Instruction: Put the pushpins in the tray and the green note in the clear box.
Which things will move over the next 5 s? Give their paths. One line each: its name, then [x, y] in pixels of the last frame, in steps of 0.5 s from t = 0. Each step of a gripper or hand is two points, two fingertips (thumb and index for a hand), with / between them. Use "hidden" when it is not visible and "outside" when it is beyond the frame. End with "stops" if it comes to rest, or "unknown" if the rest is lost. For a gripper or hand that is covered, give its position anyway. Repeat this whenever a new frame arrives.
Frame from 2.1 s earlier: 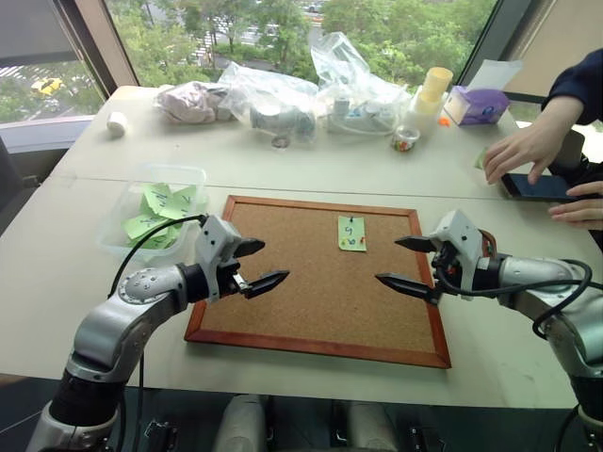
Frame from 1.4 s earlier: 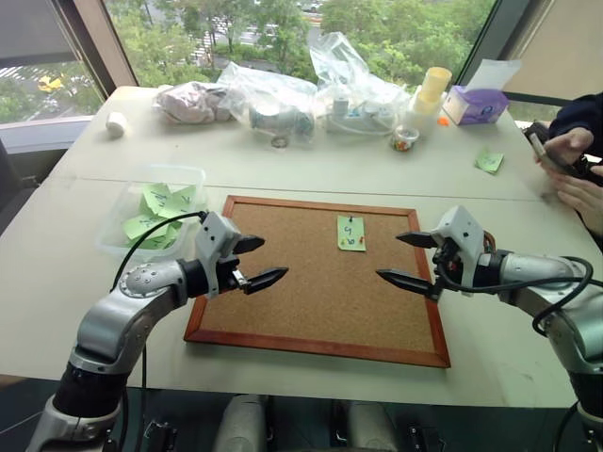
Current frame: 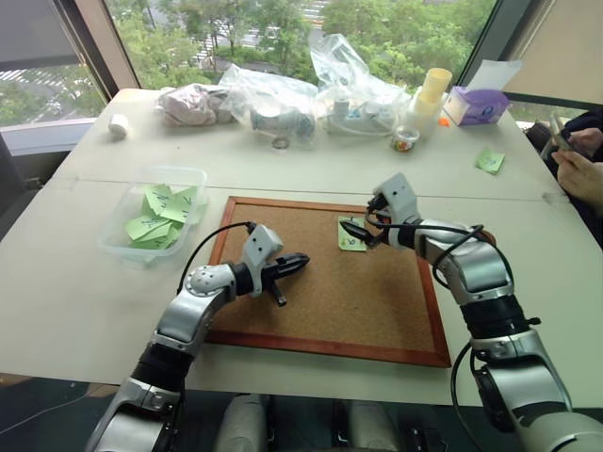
dark pushpin: [351, 219] [347, 219] [358, 208] [380, 190] [403, 171] [442, 200] [456, 236] [462, 240] stops
smartphone: [562, 137] [556, 136] [555, 136] [557, 136] [560, 136] [561, 136] [563, 134] [560, 127] [552, 121] [556, 129] [564, 145]
right gripper: [367, 203]/[340, 222] [352, 216]/[342, 223] [361, 206]/[355, 211] [383, 188]/[378, 191] [404, 169]/[401, 172] [444, 198]/[441, 201] [459, 233]/[454, 238] [436, 233]/[420, 240] [379, 230]/[368, 236] [360, 236]/[349, 243] [355, 240]/[352, 242]
hand on the left: [570, 137]/[556, 141] [564, 132]/[549, 138] [562, 131]/[548, 137] [564, 132]/[551, 139] [567, 133]/[553, 140] [566, 132]/[552, 138] [565, 129]/[550, 135] [561, 121]/[546, 130] [556, 117]/[541, 126] [558, 121]/[543, 130] [564, 134]/[546, 141]
hand on the right: [579, 156]/[560, 152] [574, 155]/[553, 147] [576, 155]/[552, 147] [581, 157]/[555, 148] [587, 158]/[557, 149] [588, 157]/[556, 147] [587, 152]/[553, 144] [588, 145]/[547, 137] [588, 141]/[540, 132] [591, 146]/[541, 137] [599, 167]/[556, 153]

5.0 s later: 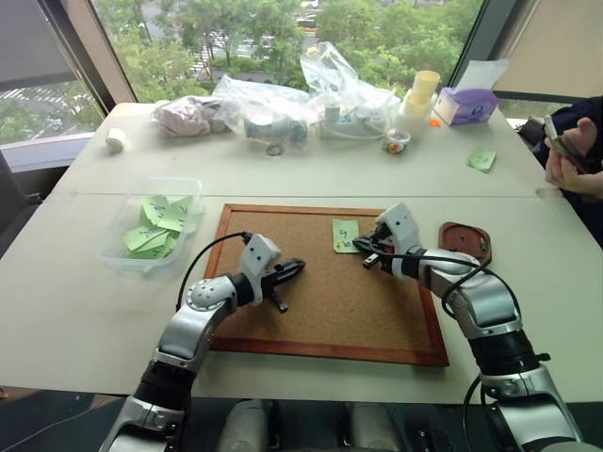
green paper note: [347, 236] [347, 236] [348, 236] [349, 236] [349, 236] [349, 236] [348, 236] [347, 234] [345, 227] [339, 224] [335, 220]
red pushpin: [356, 242] [397, 244] [446, 249] [476, 252] [478, 250] hidden hidden [476, 250] [476, 250] hidden hidden
yellow pushpin: [339, 246] [340, 246] [341, 246] [342, 247] [342, 247] [342, 247] [341, 246] [340, 242] [338, 234] [331, 234] [327, 233]
smartphone: [564, 145] [568, 148] [569, 149] [571, 150] [570, 146] [571, 145] [569, 145] [569, 143] [567, 141] [570, 141] [576, 143]
left gripper: [303, 262]/[305, 265] [306, 262]/[308, 265] [307, 263]/[310, 266] [308, 264]/[311, 266] [308, 264]/[311, 266] [308, 263]/[311, 266] [307, 263]/[309, 266] [306, 263]/[308, 266] [302, 262]/[304, 265] [287, 237]/[297, 242] [307, 214]/[318, 218]
right gripper: [355, 240]/[352, 242] [396, 241]/[394, 244] [447, 246]/[444, 249] [477, 247]/[471, 250] [463, 234]/[444, 241] [383, 225]/[369, 234] [349, 233]/[338, 242] [342, 238]/[337, 242] [338, 232]/[336, 234] [331, 232]/[329, 234] [328, 230]/[326, 234]

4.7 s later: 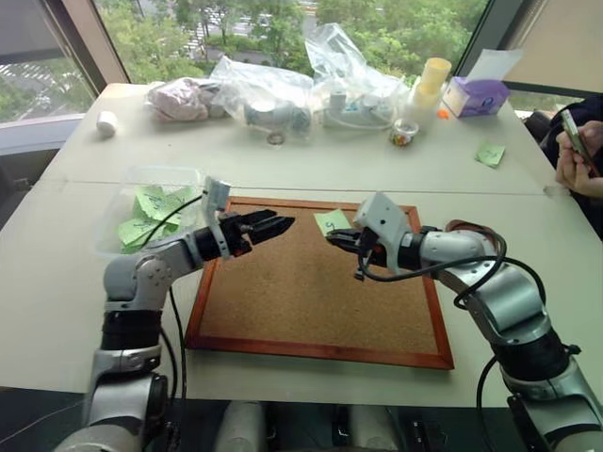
green paper note: [335, 226] [335, 217] [337, 228] [309, 226] [311, 223] [310, 223] [310, 225] [303, 219] [292, 208] [280, 197] [193, 181]
yellow pushpin: [328, 237] [327, 230] [327, 232] [464, 192] [472, 220] [474, 228] [470, 229] [470, 232] [470, 232] [471, 232] hidden
left gripper: [278, 213]/[296, 219] [326, 215]/[333, 217] [325, 218]/[328, 220] [299, 218]/[301, 219] [300, 214]/[303, 216] [299, 215]/[302, 216] [299, 217]/[302, 219] [293, 211]/[296, 213] [281, 201]/[285, 203] [270, 190]/[274, 192] [181, 180]/[186, 182]
right gripper: [328, 234]/[326, 237] [328, 227]/[326, 232] [327, 230]/[325, 233] [464, 189]/[462, 191] [475, 217]/[471, 220] [475, 221]/[471, 229] [474, 222]/[463, 233] [452, 226]/[437, 239] [417, 225]/[400, 242] [381, 224]/[363, 245] [363, 227]/[348, 251]

